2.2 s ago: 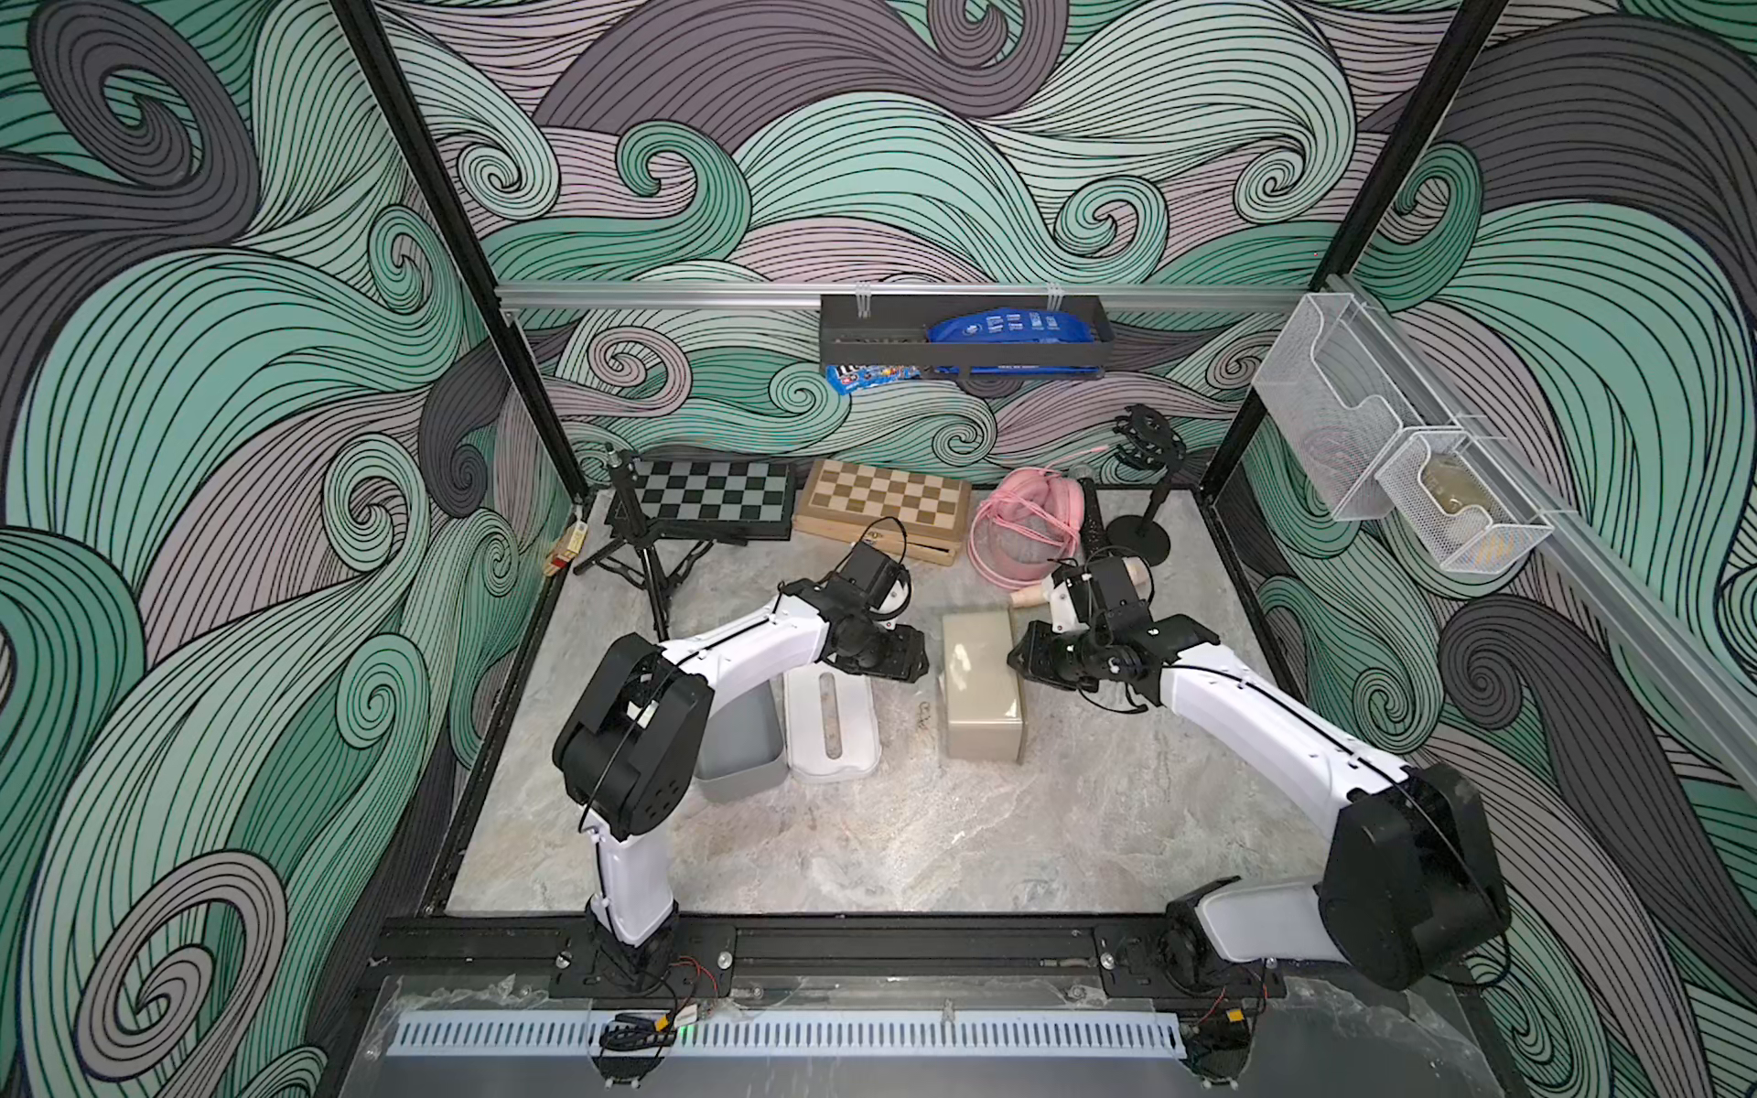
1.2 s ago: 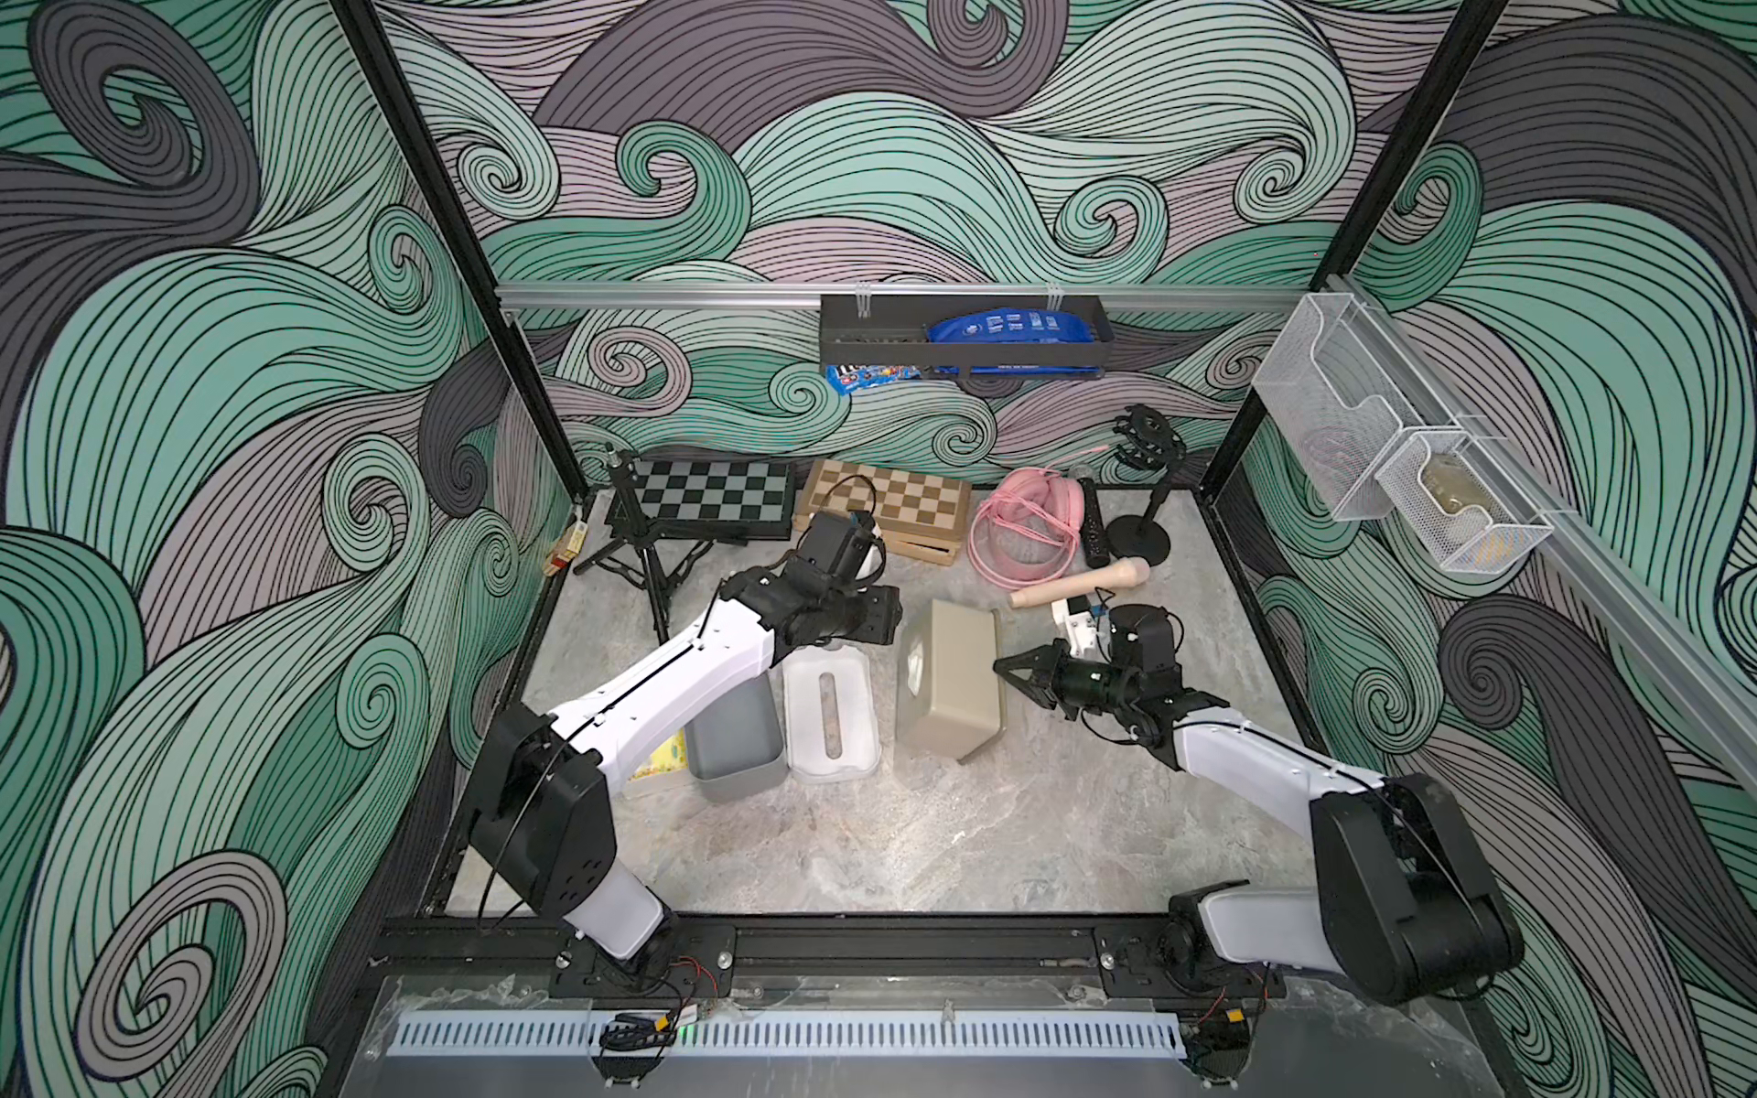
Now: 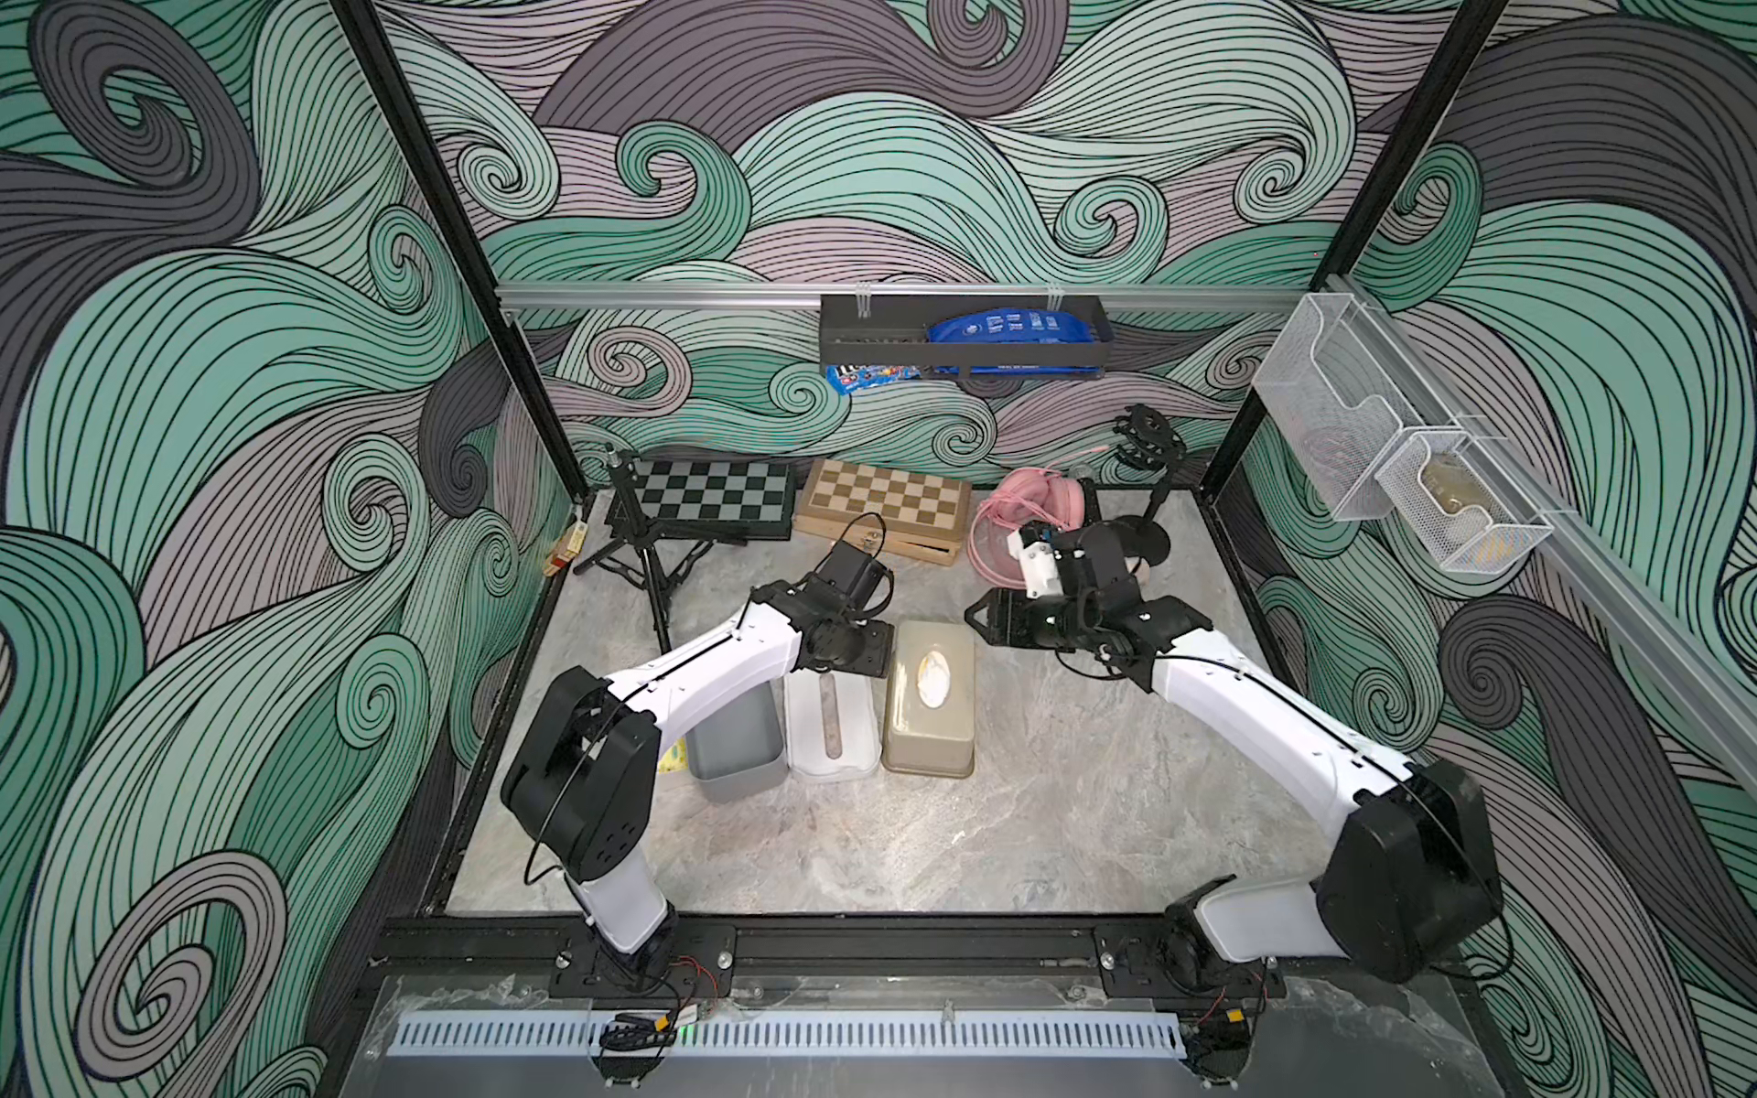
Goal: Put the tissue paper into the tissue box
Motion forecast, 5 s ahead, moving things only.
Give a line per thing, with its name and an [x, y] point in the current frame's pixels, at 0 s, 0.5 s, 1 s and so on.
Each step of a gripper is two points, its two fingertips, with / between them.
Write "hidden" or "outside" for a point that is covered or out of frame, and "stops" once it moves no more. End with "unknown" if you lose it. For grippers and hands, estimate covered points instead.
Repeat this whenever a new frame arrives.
beige tissue box: [931, 697] [931, 697] [931, 697] [932, 695] [986, 693] [1056, 698] [1079, 703] stops
grey tissue box base: [733, 719] [733, 719] [733, 719] [733, 719] [733, 719] [733, 719] [733, 719] [733, 719] [733, 719] [745, 714] [793, 694]
white slotted lid: [829, 711] [829, 711] [829, 711] [829, 711] [829, 711] [829, 711] [829, 711] [829, 711] [829, 711] [839, 707] [881, 692]
yellow tissue paper pack: [651, 736] [651, 736] [651, 736] [651, 736] hidden hidden hidden [651, 736] [651, 732] [663, 724] [714, 709]
robot's left gripper: [844, 649]/[887, 655] [822, 655]/[864, 656] [828, 654]/[870, 656] [841, 666]/[881, 668] [889, 682]/[928, 689] [999, 689]/[1039, 701] [797, 533]/[858, 532] [604, 704]/[665, 676] [583, 740]/[637, 706] [619, 724]/[664, 697] [686, 700]/[720, 680]
robot's right gripper: [969, 615]/[1000, 618] [923, 666]/[956, 661] [923, 678]/[932, 677] [929, 652]/[931, 651] [976, 599]/[1025, 601] [1051, 596]/[1103, 603] [965, 632]/[1014, 627] [867, 698]/[909, 686] [841, 690]/[878, 678] [859, 682]/[883, 675] [898, 665]/[916, 662]

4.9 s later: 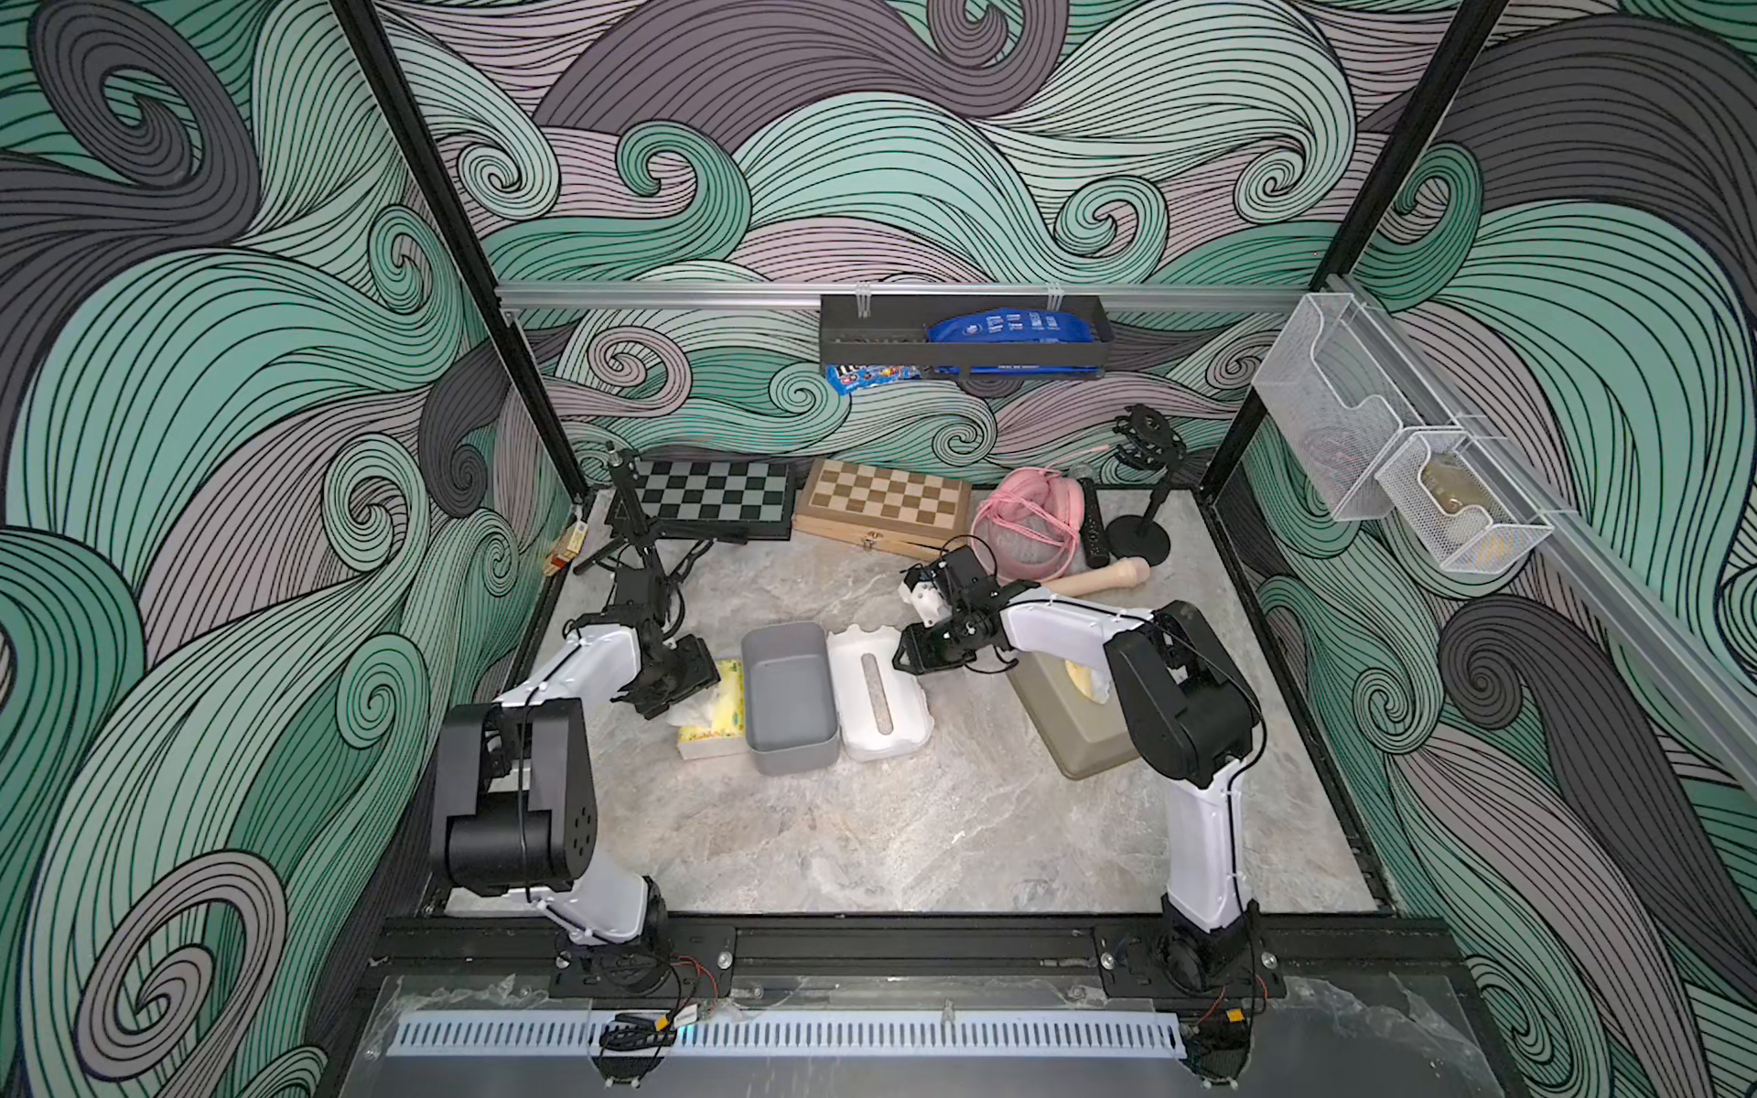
white slotted lid: [878, 692] [889, 692] [895, 692] [895, 692] [895, 692] [895, 692] [895, 692] [895, 692] [898, 689] [915, 637] [868, 576]
yellow tissue paper pack: [711, 711] [720, 704] [722, 700] [755, 654] [789, 665] [803, 684] stops
robot's left gripper: [678, 702]/[717, 680] [706, 689]/[719, 682] [700, 681]/[713, 675] [719, 636]/[732, 627] [770, 645]/[783, 637] [770, 679]/[808, 656] [744, 615]/[792, 591] [682, 612]/[734, 587] [690, 625]/[741, 600] [731, 616]/[773, 592] [788, 644]/[809, 610]
robot's right gripper: [893, 665]/[911, 662] [907, 665]/[926, 664] [909, 655]/[928, 653] [911, 658]/[936, 655] [926, 659]/[952, 656] [936, 672]/[964, 669] [888, 733]/[914, 714] [859, 765]/[876, 746] [869, 750]/[871, 748] [902, 625]/[903, 623] [863, 600]/[863, 599]

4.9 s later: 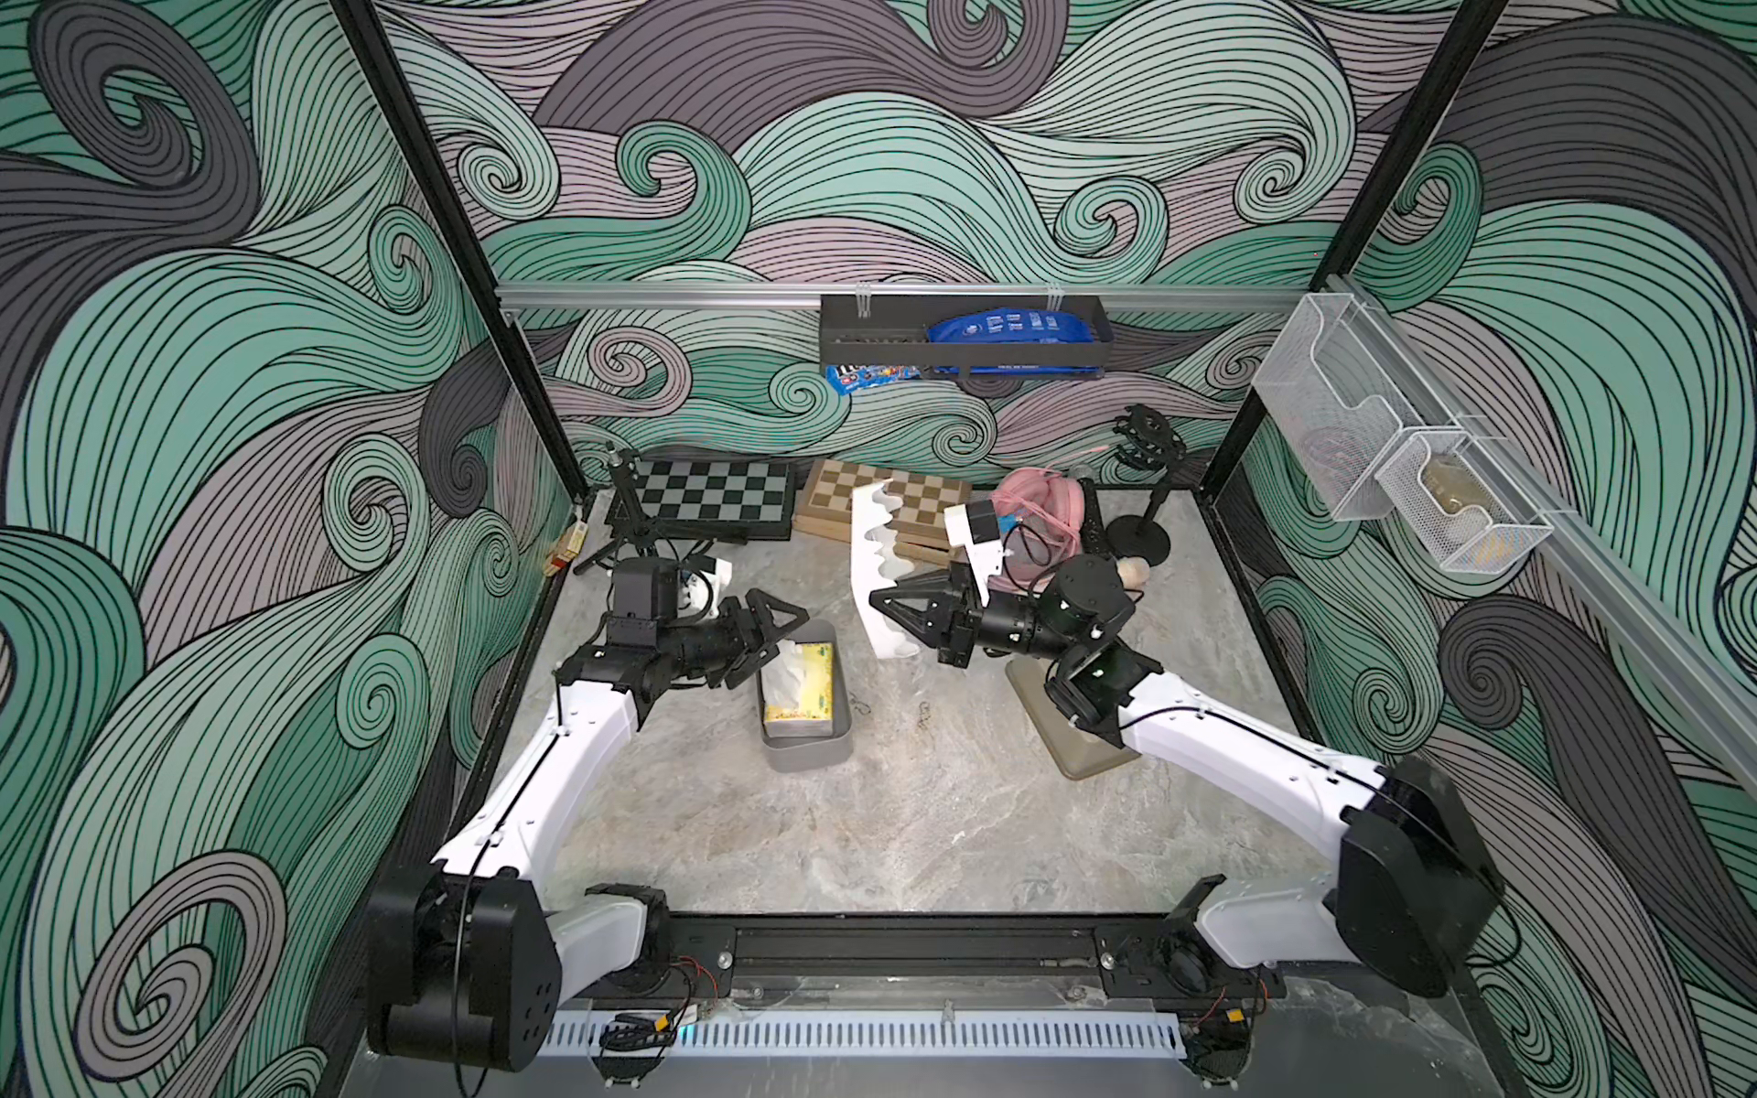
white slotted lid: [881, 571] [832, 589] [832, 582] [827, 602] [813, 607] [811, 610] [797, 639] [787, 664] [800, 665] stops
robot's left gripper: [777, 648]/[804, 616] [806, 648]/[816, 607] [807, 651]/[814, 607] [808, 640]/[814, 598] [810, 636]/[814, 601] [808, 631]/[813, 602] [773, 634]/[795, 612] [743, 675]/[778, 661] [755, 664]/[792, 654] [760, 670]/[798, 663] [753, 673]/[802, 665]
robot's right gripper: [871, 595]/[872, 593] [855, 623]/[854, 620] [850, 614]/[850, 612] [844, 625]/[842, 623] [834, 622]/[832, 620] [839, 633]/[832, 626] [917, 609]/[918, 595] [929, 629]/[940, 618] [927, 641]/[938, 626] [906, 669]/[922, 652] [879, 638]/[900, 622]

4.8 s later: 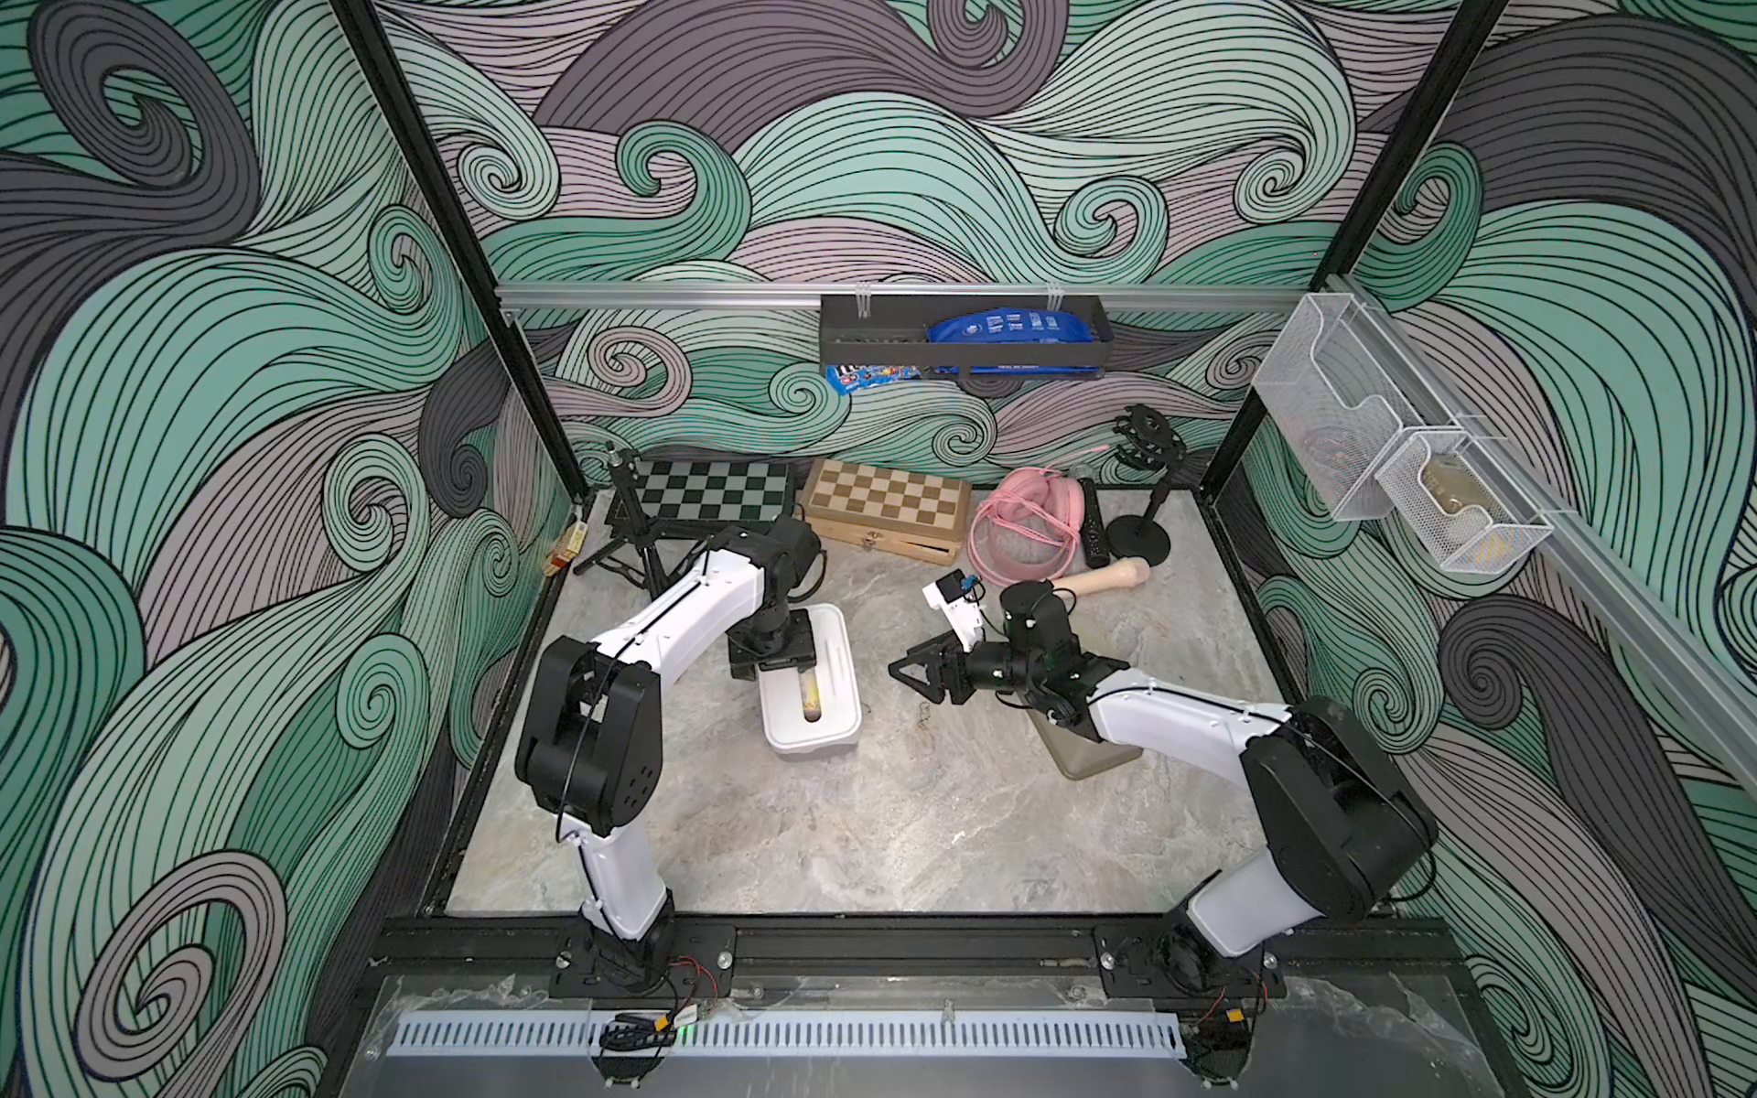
robot's left gripper: [756, 677]/[800, 670] [757, 642]/[807, 633] [713, 645]/[763, 630] [694, 626]/[740, 607] [706, 612]/[748, 594] [707, 611]/[749, 593] [710, 617]/[752, 599] [706, 620]/[746, 601] [673, 614]/[712, 590] stops
robot's right gripper: [890, 670]/[908, 656] [865, 618]/[887, 604] [842, 650]/[865, 636] [817, 648]/[850, 630] [812, 658]/[853, 634] [813, 662]/[848, 640] [821, 654]/[841, 642] [821, 649]/[839, 638] [814, 631]/[831, 620] stops

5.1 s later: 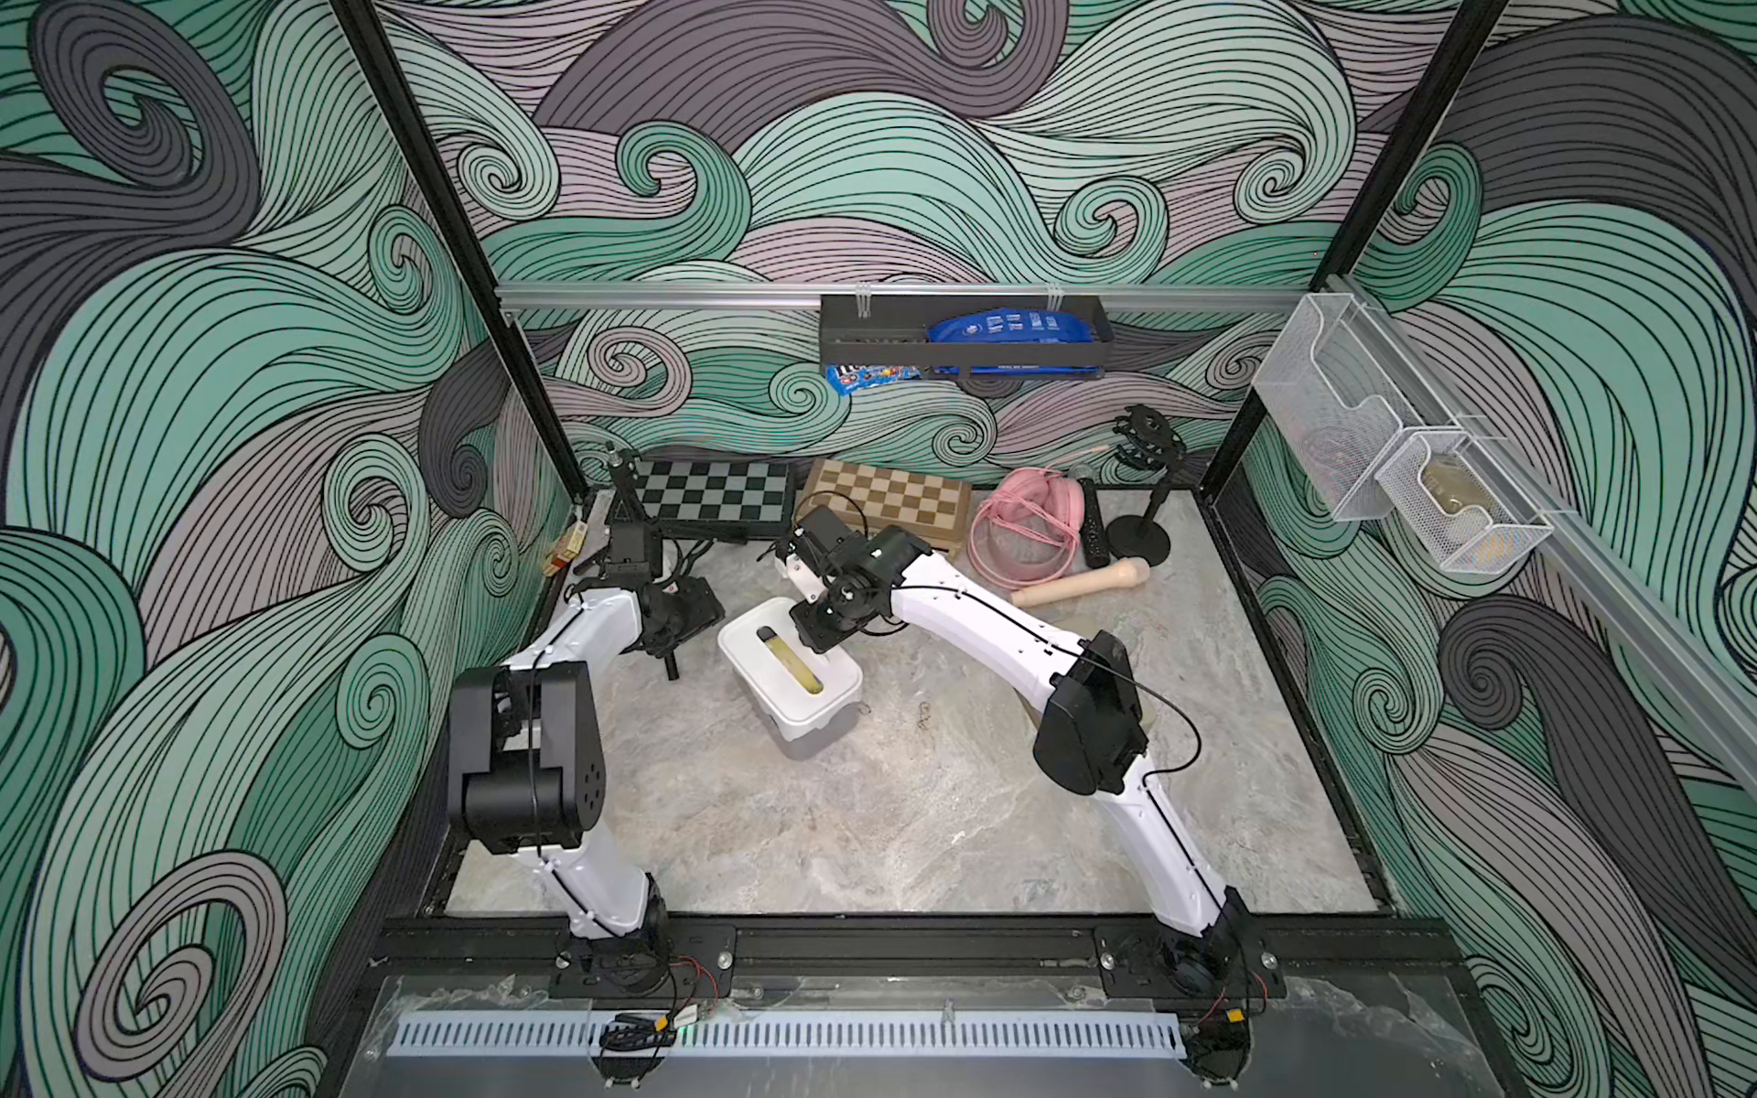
grey tissue box base: [802, 686] [799, 686] [840, 711] [852, 723] stops
white slotted lid: [791, 664] [796, 675] [840, 700] [852, 702] [850, 692] stops
yellow tissue paper pack: [799, 678] [796, 678] [840, 703] stops
robot's left gripper: [686, 633]/[722, 610] [701, 652]/[733, 630] [745, 697]/[768, 682] [732, 673]/[758, 657] [724, 681]/[750, 664] [738, 685]/[763, 669] [734, 684]/[761, 668] [711, 670]/[741, 651] stops
robot's right gripper: [806, 637]/[824, 627] [812, 650]/[829, 638] [853, 675]/[869, 662] [874, 679]/[890, 667] [870, 668]/[889, 659] stops

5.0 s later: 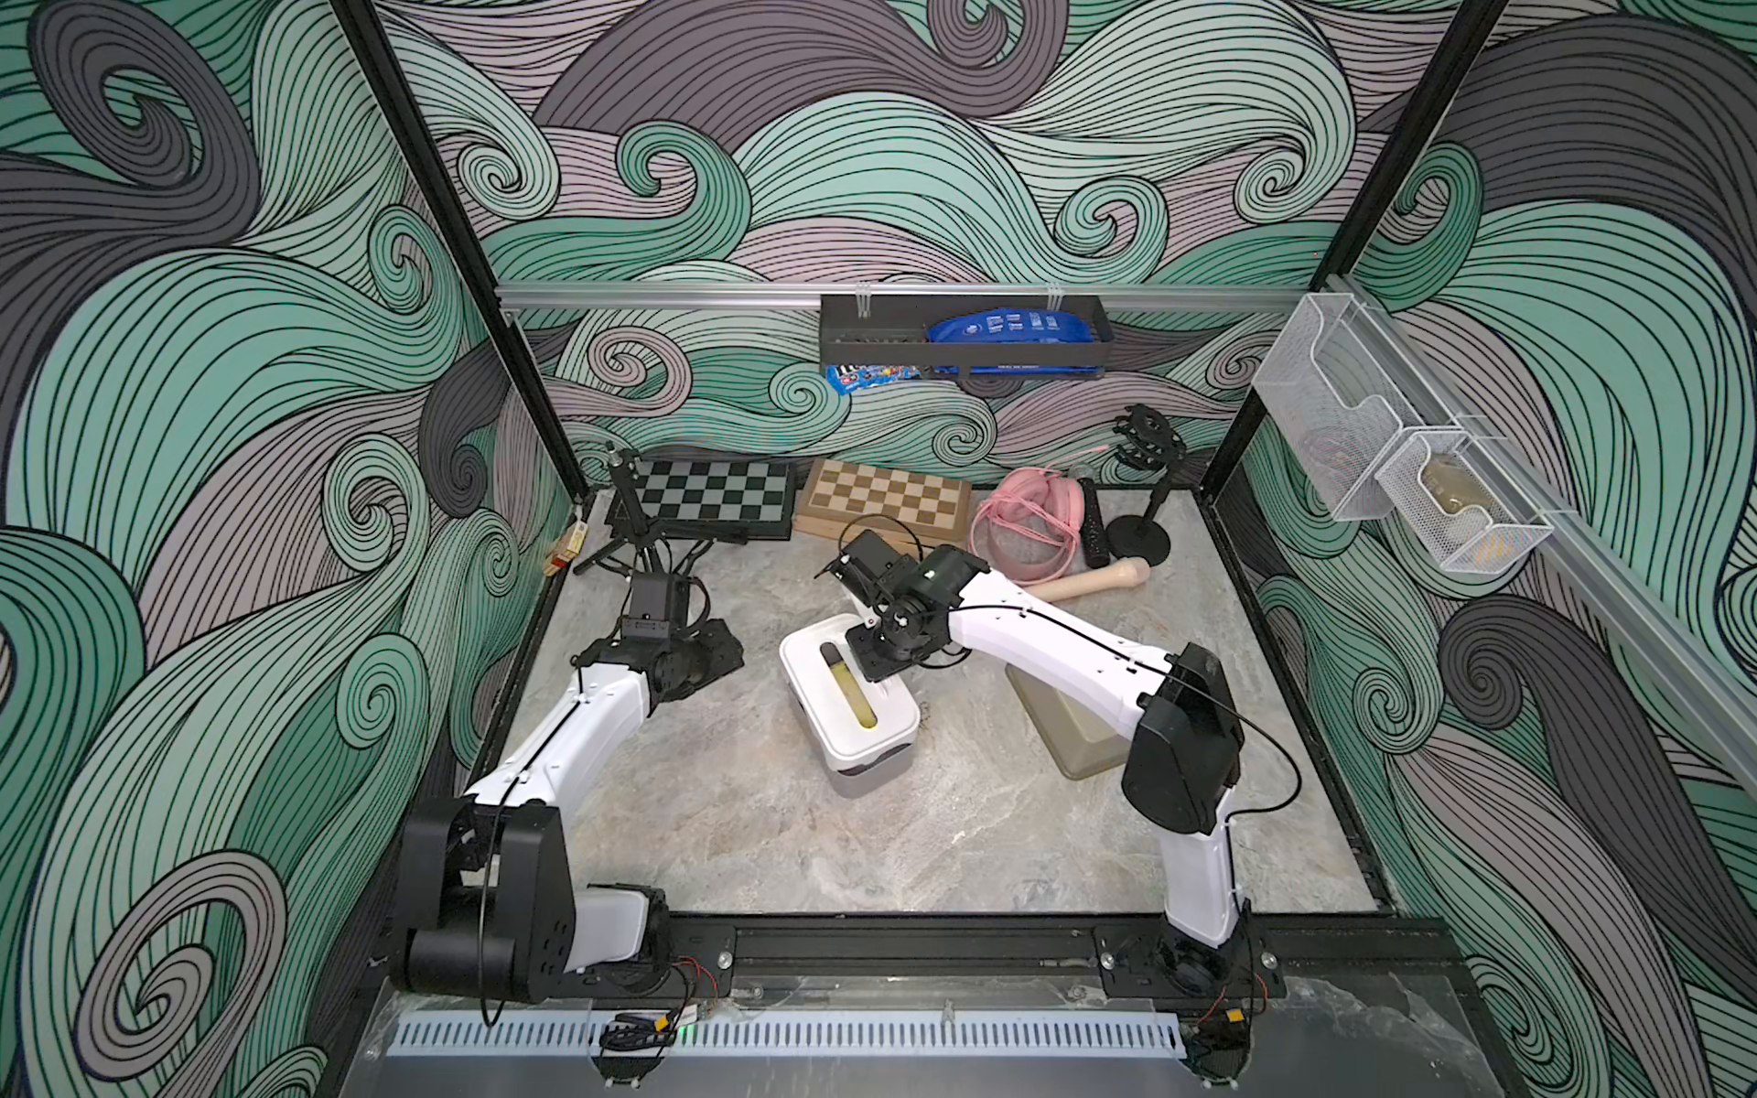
robot's left gripper: [708, 666]/[739, 648] [706, 666]/[738, 648] [706, 666]/[738, 648] [706, 666]/[738, 648] [713, 666]/[745, 649] [723, 666]/[754, 651] [735, 714]/[766, 699] [764, 699]/[796, 686] [768, 660]/[803, 651] stops
robot's right gripper: [869, 665]/[889, 656] [873, 658]/[893, 649] [871, 669]/[890, 659] [867, 673]/[886, 663] [864, 686]/[882, 675] [861, 687]/[880, 676] [856, 657]/[901, 634] [912, 723]/[947, 705] [920, 685]/[944, 666] [863, 705]/[874, 675] [843, 715]/[850, 689]

